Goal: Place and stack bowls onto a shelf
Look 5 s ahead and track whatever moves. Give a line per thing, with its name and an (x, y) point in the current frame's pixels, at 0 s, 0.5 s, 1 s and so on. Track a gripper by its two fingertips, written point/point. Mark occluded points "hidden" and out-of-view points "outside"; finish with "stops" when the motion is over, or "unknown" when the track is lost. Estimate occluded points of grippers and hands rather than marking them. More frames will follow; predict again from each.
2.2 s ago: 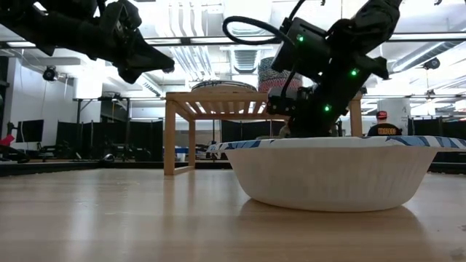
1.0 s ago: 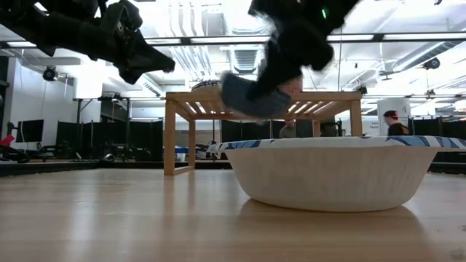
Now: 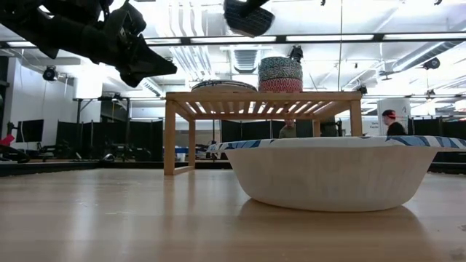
dark blue patterned bowl: (248, 17) (260, 31) (273, 44) (282, 54) stops
white paper bowl with blue rim: (333, 172) (333, 172) (333, 172) (333, 172) (333, 172) (333, 172) (333, 172) (333, 172) (333, 172) (333, 172) (324, 138)
robot's left gripper: (176, 70)/(176, 70) (176, 70)/(176, 70) (176, 70)/(176, 70) (176, 70)/(176, 70) (176, 70)/(176, 70) (177, 64)/(177, 64) (187, 53)/(187, 53) (228, 127)/(228, 127) (233, 141)/(234, 138) (233, 150)/(243, 132) (244, 171)/(254, 154)
robot's right gripper: (246, 17)/(246, 17) (271, 39)/(271, 39) (276, 47)/(276, 47) (276, 47)/(277, 48) (284, 23)/(285, 27) outside/(301, 2) (323, 4)/(316, 11) (347, 2)/(337, 9) stops

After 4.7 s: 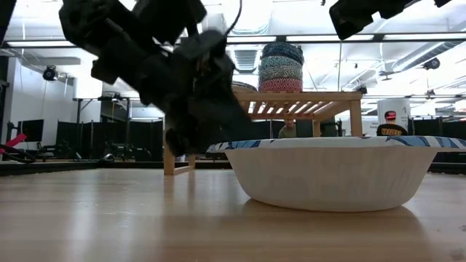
white paper bowl with blue rim: (333, 172) (318, 115) (289, 62) (217, 32) (203, 39) (211, 71) (217, 81) (221, 86) stops
robot's left gripper: (245, 156)/(255, 135) (247, 164)/(249, 159) (249, 59)/(249, 59) (186, 35)/(186, 35) (180, 36)/(180, 36) (192, 67)/(192, 67) (193, 68)/(198, 65) (188, 56)/(193, 51) (191, 51)/(191, 51) (200, 77)/(200, 77) (196, 85)/(196, 85)
robot's right gripper: (347, 2)/(337, 9) (347, 3)/(337, 10) (348, 5)/(338, 12) (349, 7)/(339, 14) (349, 7)/(339, 14) (349, 7)/(339, 14) (349, 7)/(339, 14) (349, 7)/(339, 14) (343, 11)/(333, 17) (342, 15)/(333, 21) (342, 15)/(332, 21)

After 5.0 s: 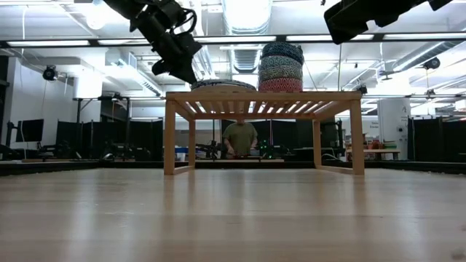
robot's left gripper: (196, 85)/(196, 85) (208, 58)/(208, 58) (155, 1)/(155, 1) (121, 19)/(121, 19) (106, 31)/(106, 31) (101, 46)/(101, 46) (104, 51)/(104, 51) (105, 53)/(105, 53) (110, 58)/(110, 58) stops
robot's right gripper: (342, 15)/(332, 21) (339, 15)/(329, 20) (322, 31)/(318, 33) (335, 11)/(331, 13) outside/(356, 1) (379, 2)/(375, 4) (393, 0)/(389, 3) (387, 25)/(383, 28) (381, 39)/(377, 41) (368, 56)/(366, 57) (368, 56)/(365, 57)

